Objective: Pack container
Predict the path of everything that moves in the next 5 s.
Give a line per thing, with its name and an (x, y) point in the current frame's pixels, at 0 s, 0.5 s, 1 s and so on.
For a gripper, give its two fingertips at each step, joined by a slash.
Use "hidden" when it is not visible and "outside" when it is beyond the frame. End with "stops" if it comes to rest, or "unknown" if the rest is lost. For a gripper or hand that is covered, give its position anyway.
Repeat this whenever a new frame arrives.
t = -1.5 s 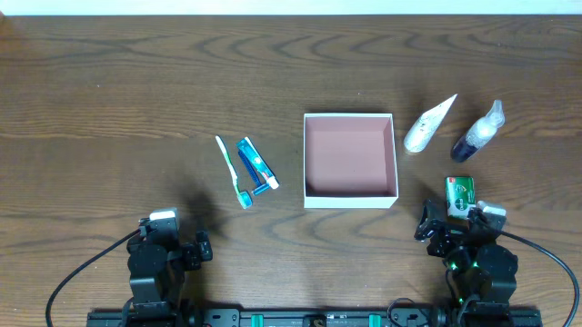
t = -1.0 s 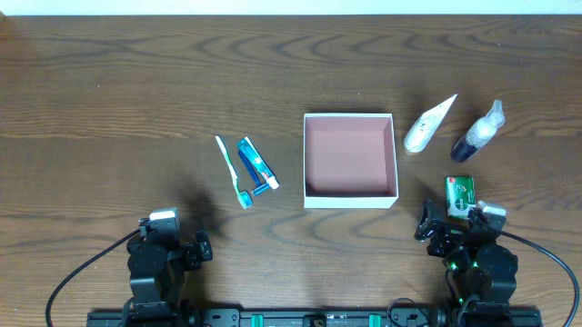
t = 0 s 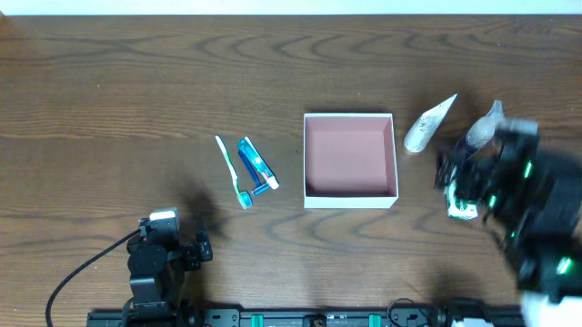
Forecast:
white cream tube: (428, 124) (434, 124) (440, 124) (444, 124) (443, 127) (443, 128) (443, 103) (364, 118) (334, 132) stops
robot's right gripper: (439, 145)/(491, 152) (434, 63)/(474, 82) (423, 93)/(448, 110) (427, 70)/(464, 88) (433, 85)/(471, 94) (444, 107)/(455, 113) (456, 78)/(456, 78) (381, 93)/(381, 93) (334, 100)/(336, 100) (346, 90)/(386, 87) (485, 87)/(528, 106)

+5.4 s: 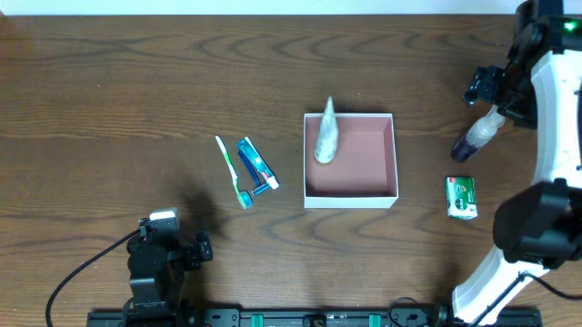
clear bottle with dark blue liquid: (478, 133) (478, 133) (460, 126) (439, 118) (380, 138) (367, 139) (361, 138) stops
green soap box: (461, 197) (461, 197) (461, 197) (461, 197) (461, 197) (461, 197) (461, 197) (461, 197) (460, 190) (456, 175) (440, 163)
robot's right gripper: (471, 107)/(514, 124) (469, 121)/(500, 133) (473, 124)/(491, 131) (460, 105)/(480, 110) (377, 124)/(396, 124) (352, 131)/(386, 130) (437, 129)/(487, 142) (451, 173)/(499, 186) (443, 188)/(478, 199) (451, 196)/(470, 203) (414, 150)/(435, 155)

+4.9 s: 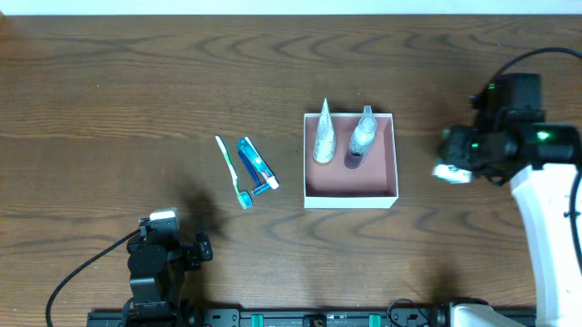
green soap box: (454, 163) (383, 162) (374, 175) stops
green and white toothbrush: (234, 173) (234, 173) (234, 173) (234, 173) (234, 173) (234, 173) (226, 181) (228, 165) hidden (346, 181) (346, 181)
robot's left gripper: (153, 226)/(199, 221) (153, 226)/(199, 220) (154, 219)/(197, 207) (146, 189)/(191, 175) (194, 166)/(232, 156) (212, 177)/(237, 167) (217, 176)/(226, 173) (217, 153)/(219, 153) (315, 159)/(315, 160) (343, 156)/(344, 177) (271, 131)/(289, 149)
robot's right gripper: (436, 150)/(458, 155) (371, 152)/(391, 157) (364, 155)/(395, 164) (435, 129)/(476, 151) (449, 130)/(490, 155) (449, 132)/(490, 157) (449, 132)/(489, 157) (447, 132)/(487, 157) stops

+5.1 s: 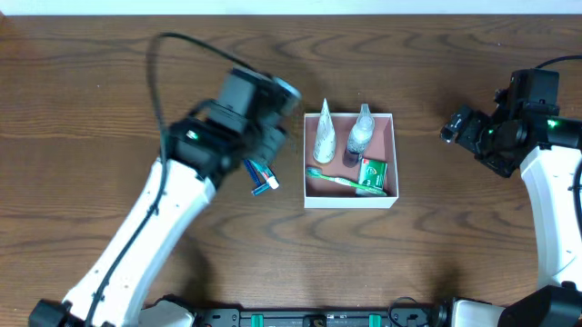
blue razor: (252, 174) (252, 174) (252, 170) (253, 166) (254, 163) hidden (328, 190) stops
small toothpaste tube: (258, 163) (258, 163) (264, 155) (270, 147) (276, 140) (276, 140) (276, 140) (276, 140) (276, 140) (276, 140) (272, 151)
robot's left gripper: (247, 121)/(270, 132) (221, 160)/(241, 153) (236, 168)/(254, 160) (248, 169)/(249, 168) (281, 144)/(282, 145) (351, 167)/(352, 182) (294, 127)/(311, 145) (238, 125)/(256, 111) (256, 142)/(272, 117) (263, 149)/(273, 133) (253, 160)/(261, 147)

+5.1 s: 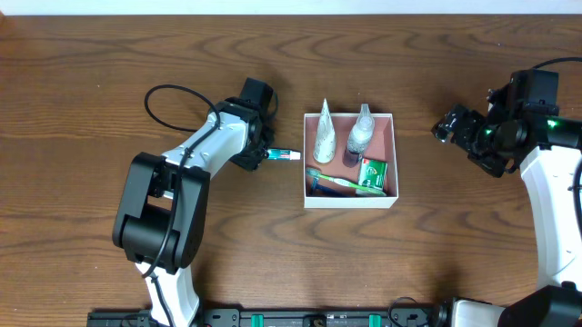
small toothpaste tube: (271, 153) (256, 163) (245, 109) (246, 103) (246, 102) (244, 104) (235, 115) (224, 121) (216, 139) (280, 145) (334, 171)
robot's left gripper: (252, 160)/(259, 148) (242, 152)/(246, 149) (240, 119)/(241, 119) (227, 95)/(258, 93) (238, 104)/(254, 92) (242, 112)/(249, 104) (230, 129)/(240, 123) (215, 136)/(223, 133) (214, 156)/(218, 155) (255, 155)/(256, 156) (331, 168)/(331, 170)

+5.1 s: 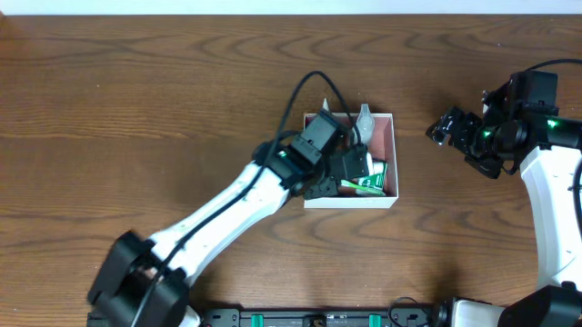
robot's left gripper: (330, 163)/(333, 178) (272, 137)/(298, 167) (145, 152)/(204, 172) (139, 156)/(199, 175) (124, 177)/(184, 185) (156, 207)/(205, 213) (165, 214)/(211, 220) stops
robot's right gripper: (429, 132)/(465, 157) (435, 126)/(475, 142) (464, 113)/(524, 110) (461, 135)/(522, 131) (447, 171)/(503, 171) (445, 180)/(499, 180) (444, 180)/(499, 180) (445, 180)/(499, 180) (433, 204)/(485, 205) (405, 201)/(451, 183) (396, 202)/(439, 182)

